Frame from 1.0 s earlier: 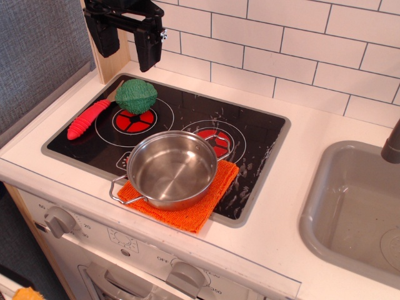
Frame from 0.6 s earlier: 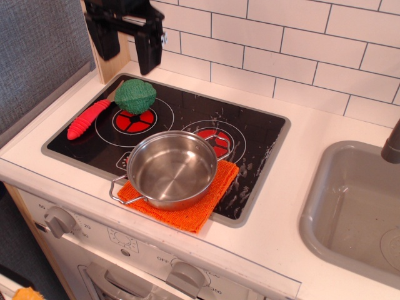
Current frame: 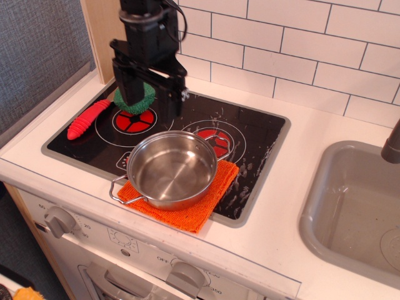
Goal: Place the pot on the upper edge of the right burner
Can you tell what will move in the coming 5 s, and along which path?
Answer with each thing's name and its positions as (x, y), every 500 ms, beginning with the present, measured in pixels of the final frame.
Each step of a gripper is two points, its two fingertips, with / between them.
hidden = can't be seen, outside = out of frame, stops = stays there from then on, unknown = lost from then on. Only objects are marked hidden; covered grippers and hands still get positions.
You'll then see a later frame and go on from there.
silver two-handled pot: (173, 171) (173, 171) (179, 170) (194, 162) (210, 125) (225, 104) (241, 114) stops
black robot gripper: (133, 103)/(169, 119) (141, 126)/(171, 142) (151, 144)/(170, 155) (162, 142)/(167, 144) (176, 102)/(182, 104) (193, 85)/(200, 88) (211, 100)/(216, 103) (208, 90)/(218, 94) (188, 57)/(221, 70) (170, 76)/(207, 90) (159, 88)/(198, 103)

